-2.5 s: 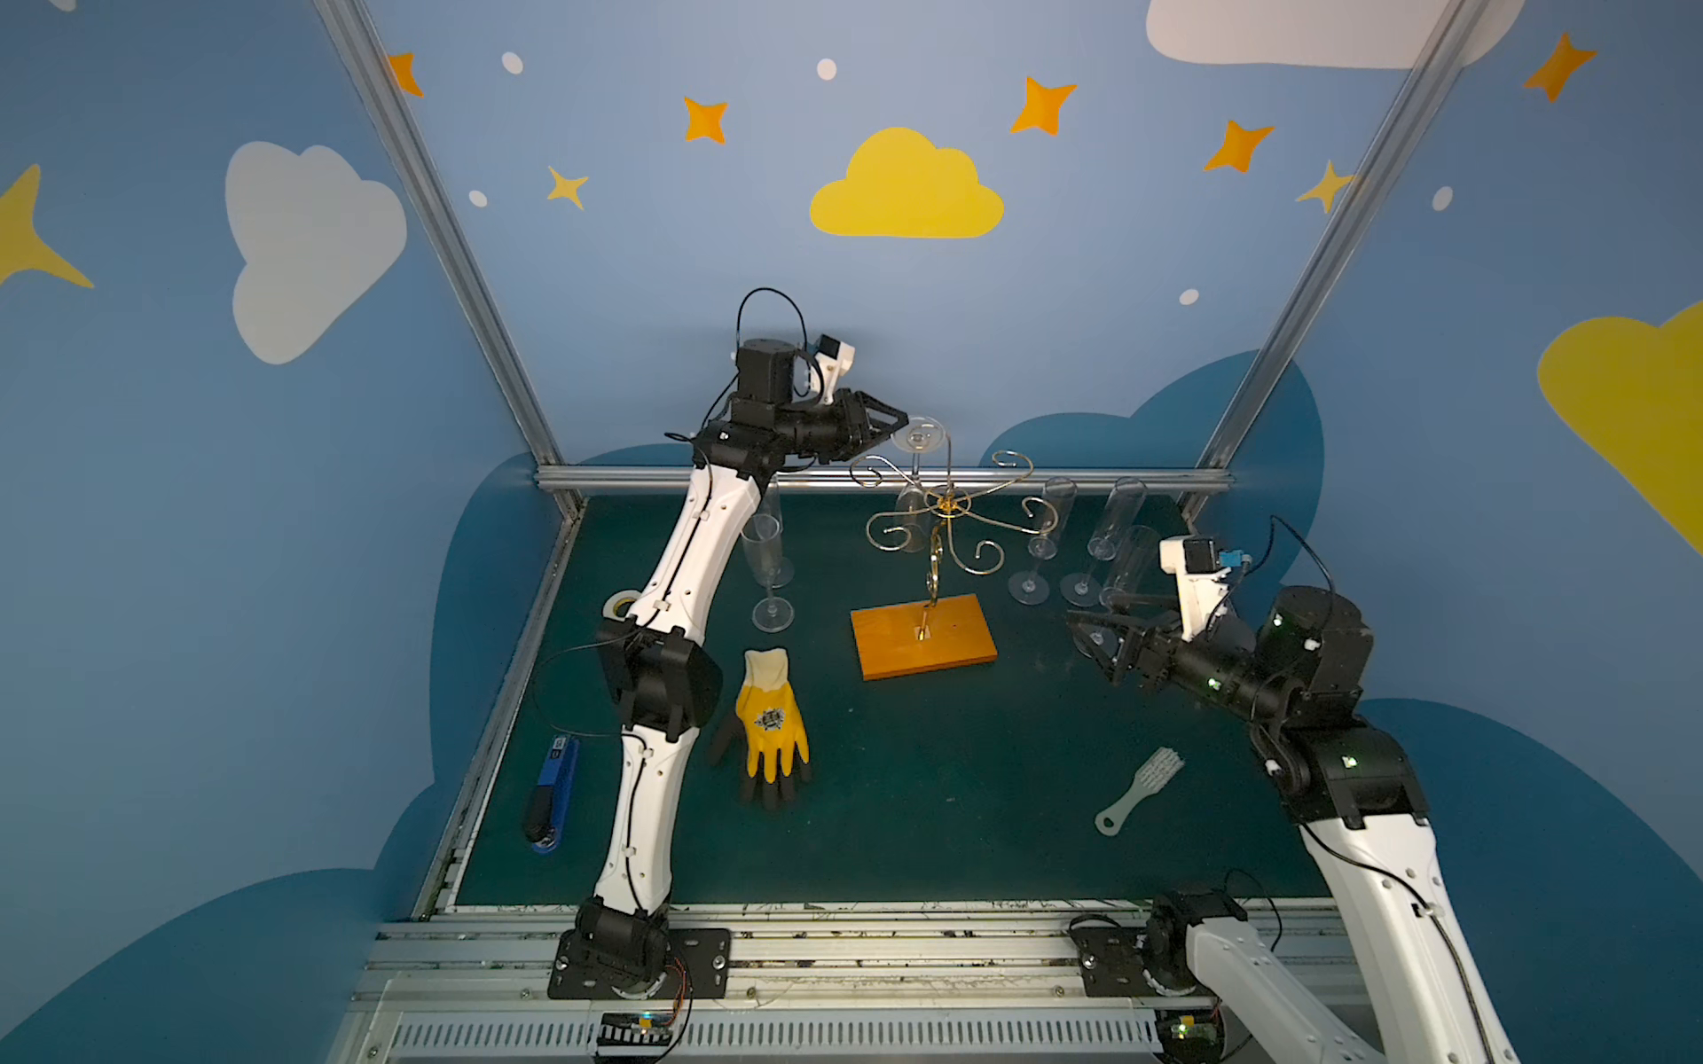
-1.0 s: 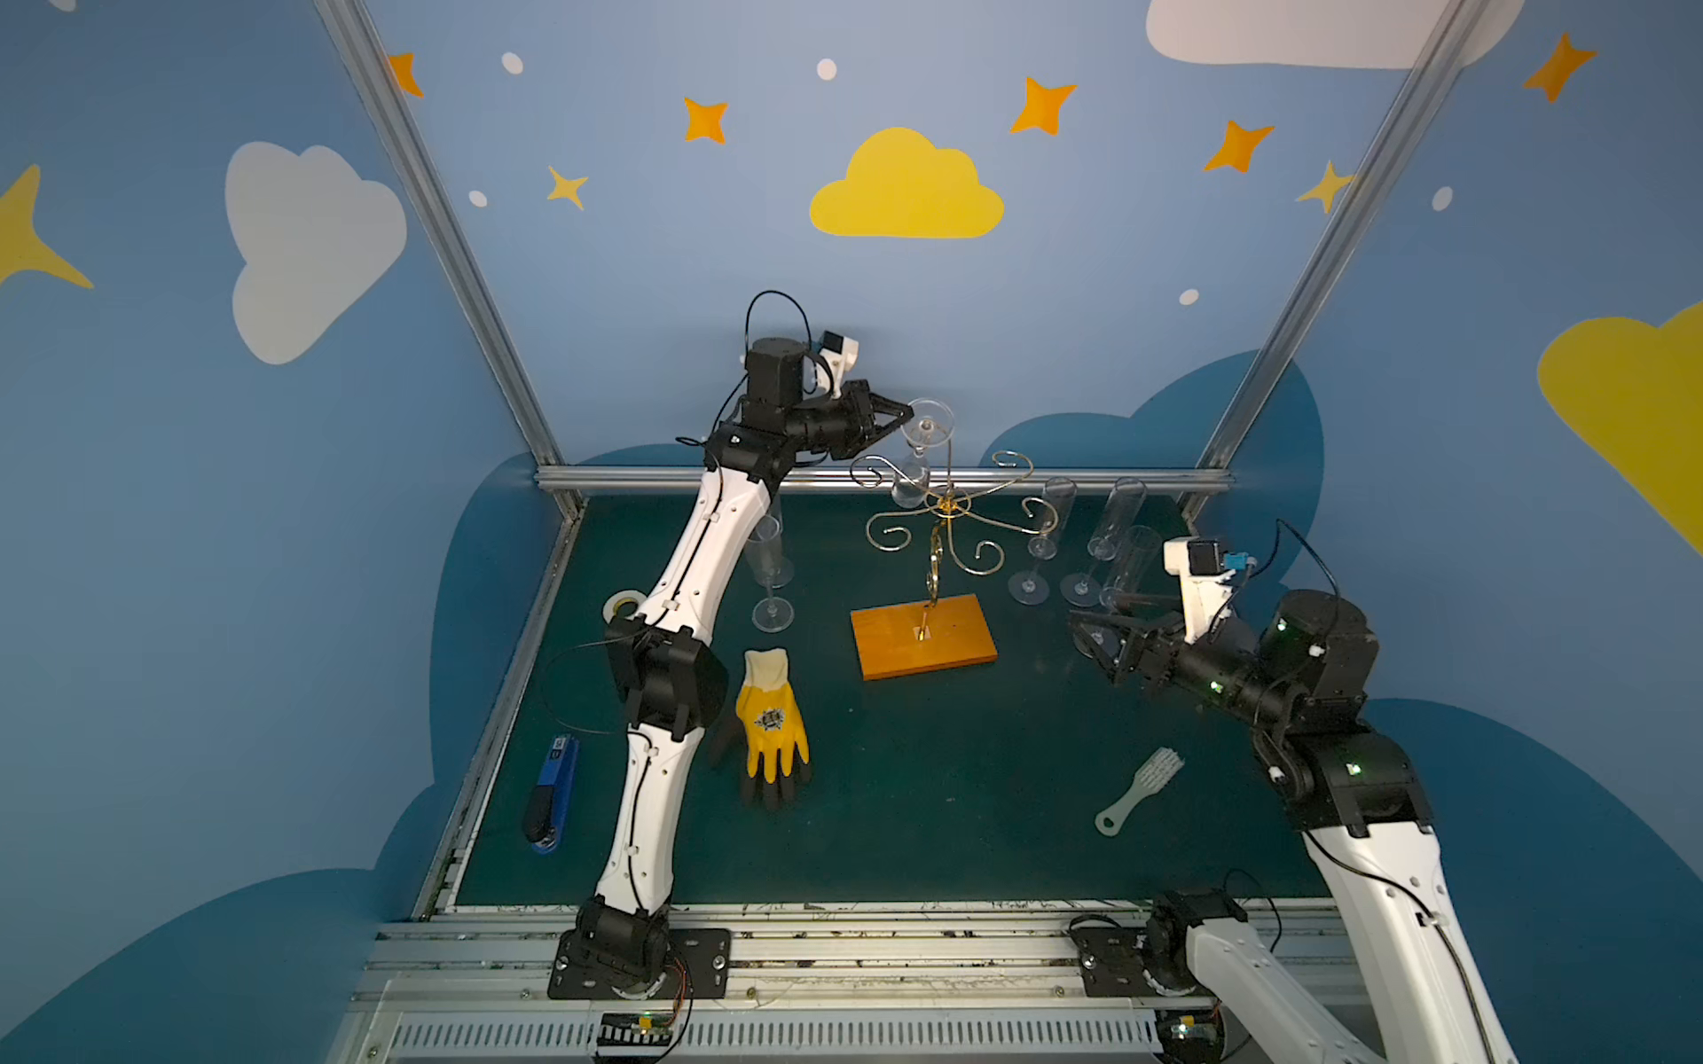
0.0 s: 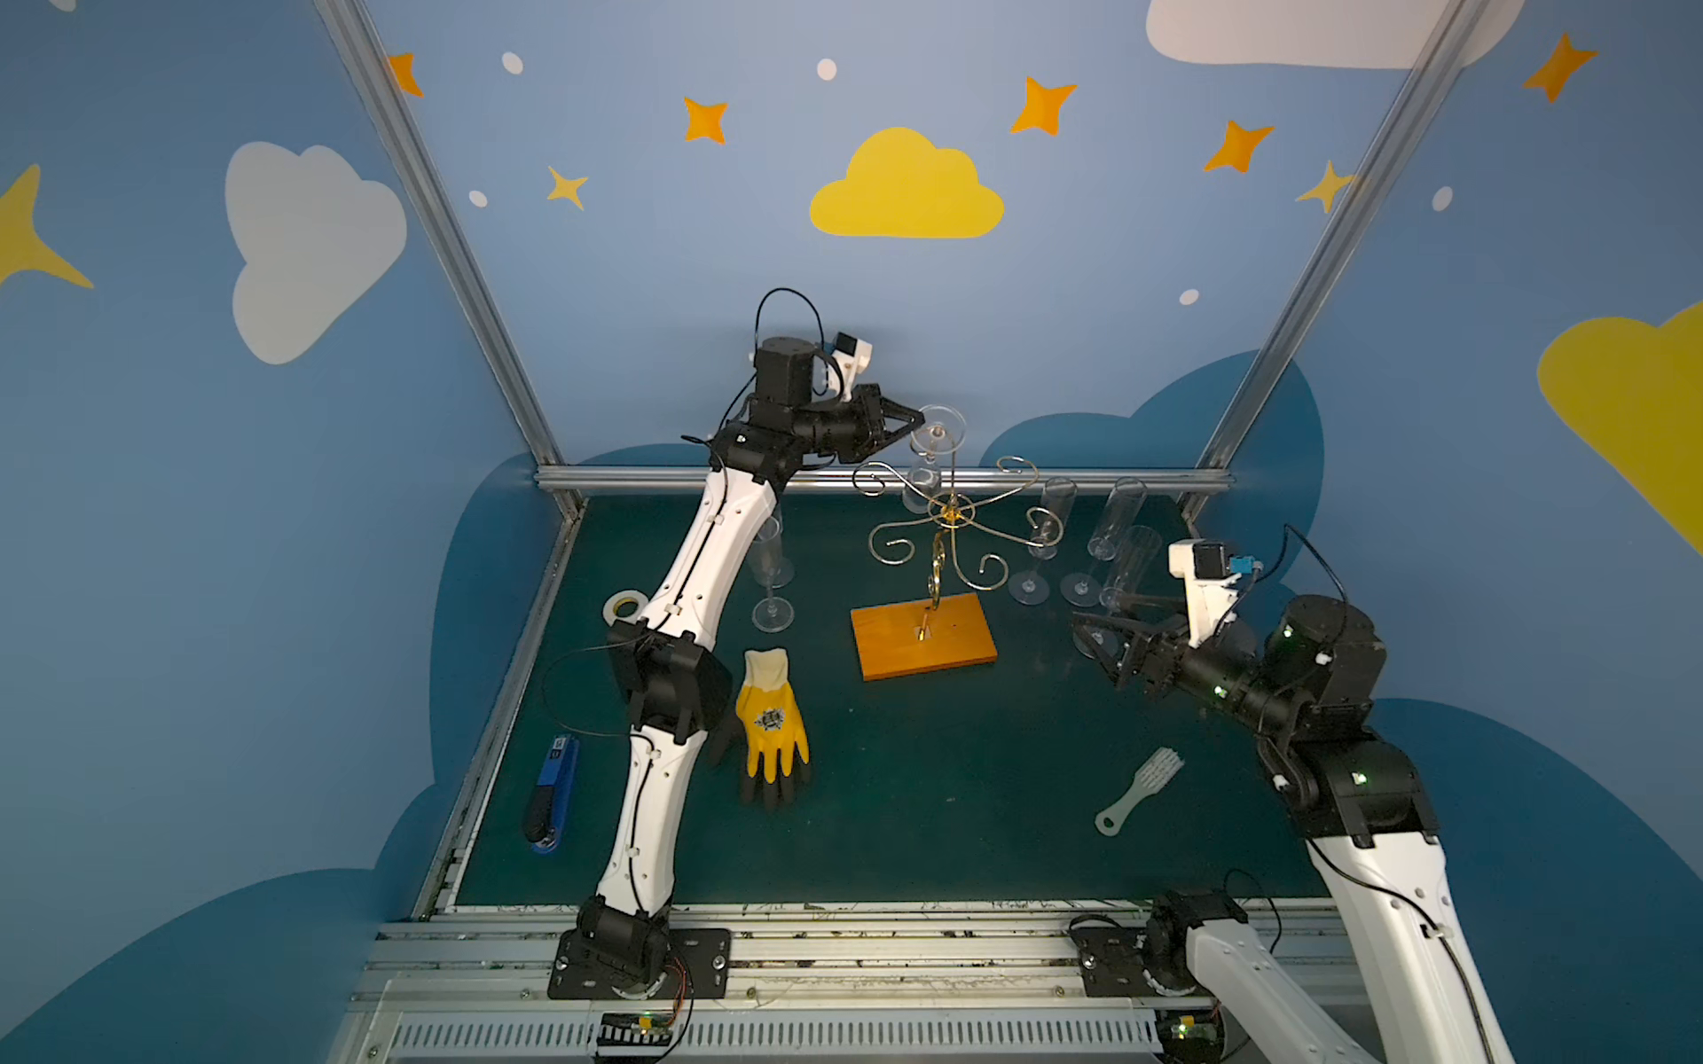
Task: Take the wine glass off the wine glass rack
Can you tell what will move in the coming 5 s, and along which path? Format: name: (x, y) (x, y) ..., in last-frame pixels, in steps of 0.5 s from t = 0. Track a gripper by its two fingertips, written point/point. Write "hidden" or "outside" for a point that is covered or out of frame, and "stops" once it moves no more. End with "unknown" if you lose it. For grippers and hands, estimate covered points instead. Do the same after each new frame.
clear wine glass: (929, 460) (914, 458) (900, 455) (886, 452) (892, 465) (897, 479) (915, 479) (932, 473) (934, 478) (944, 491) (900, 576)
left gripper: (926, 415)/(918, 426) (912, 412)/(904, 423) (898, 410)/(890, 420) (884, 407)/(876, 418) (891, 455)/(884, 466) (899, 502)/(893, 515) (931, 548)/(927, 561) (960, 577)/(957, 590) (958, 582)/(955, 595) (859, 526)/(923, 591) (839, 544)/(893, 600)
right gripper: (1070, 614)/(1080, 638) (1070, 614)/(1080, 639) (1070, 614)/(1080, 640) (1070, 614)/(1080, 641) (1051, 560)/(1057, 586) (1032, 506)/(1034, 530) (985, 496)/(985, 517) (937, 518)/(940, 535) (924, 534)/(932, 550) (938, 557)/(941, 568) (907, 635)/(910, 649)

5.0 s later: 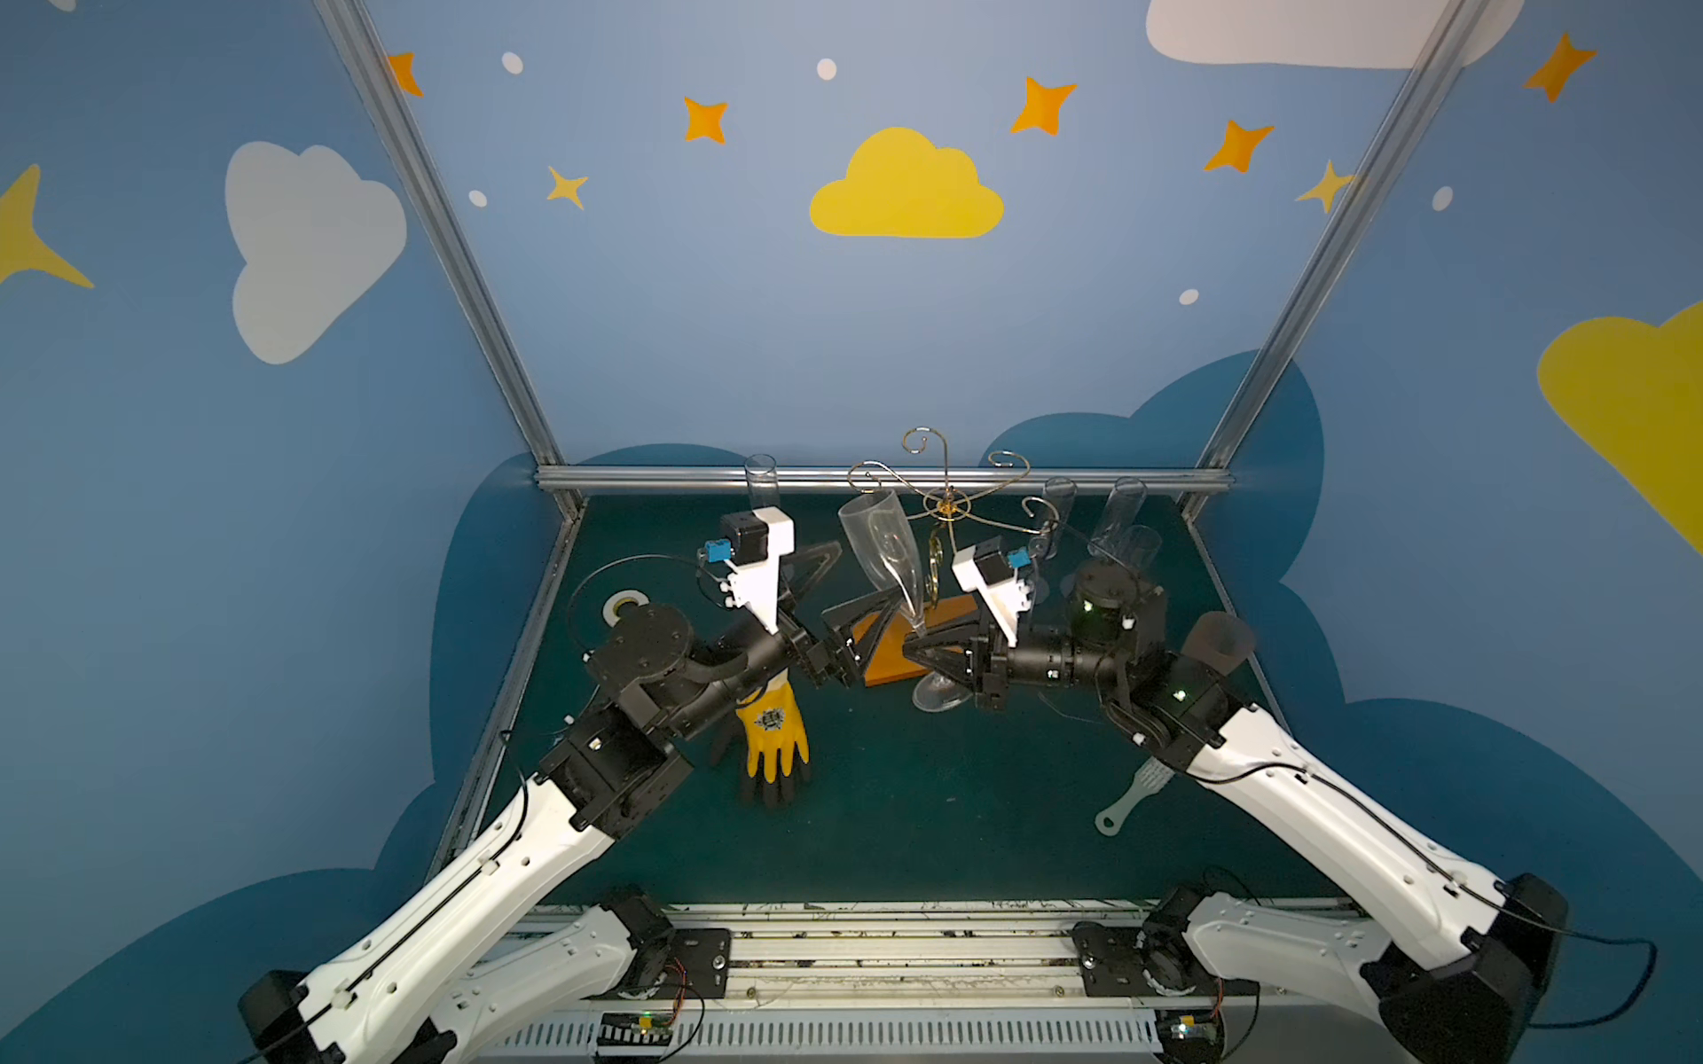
clear wine glass: (897, 583) (882, 605) (863, 625) (798, 631) (756, 635) (766, 632) (798, 627) (828, 622) stops
left gripper: (838, 545)/(891, 601) (859, 562)/(895, 597) (874, 578)/(895, 594) (819, 595)/(832, 609) (767, 606)/(790, 607) (770, 611)/(797, 608) (798, 613)/(824, 614) (825, 614)/(849, 620) stops
right gripper: (905, 641)/(907, 654) (892, 659)/(895, 672) (885, 672)/(886, 688) (954, 615)/(922, 679) (1001, 617)/(950, 656) (1015, 633)/(963, 645) (1017, 640)/(972, 643) (1019, 646)/(979, 641) (1019, 647)/(982, 644) (1025, 649)/(988, 644) (1031, 655)/(997, 646)

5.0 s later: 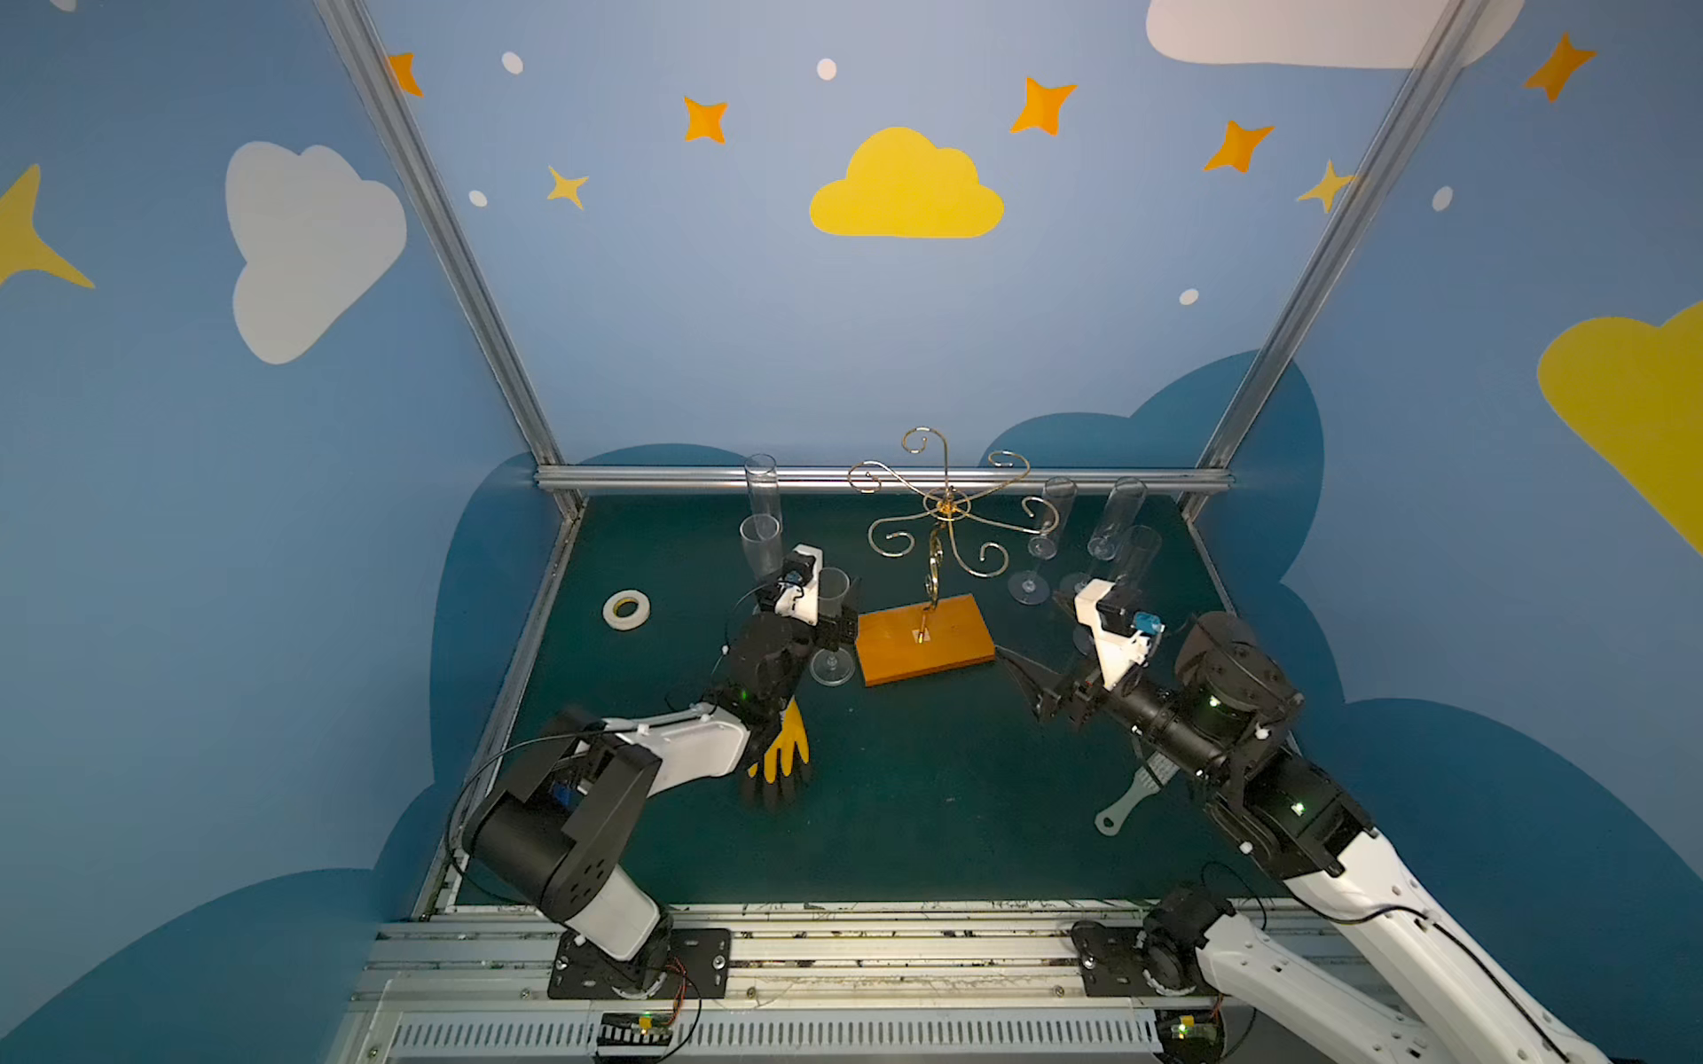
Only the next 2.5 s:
left gripper: (830, 606)/(857, 622) (809, 625)/(835, 636) (737, 694)/(750, 713) (723, 666)/(728, 687) (718, 655)/(719, 678) (720, 651)/(720, 677)
right gripper: (1030, 654)/(995, 646) (1051, 660)/(1022, 641) (1043, 692)/(1046, 721) (1065, 658)/(1064, 685) stops

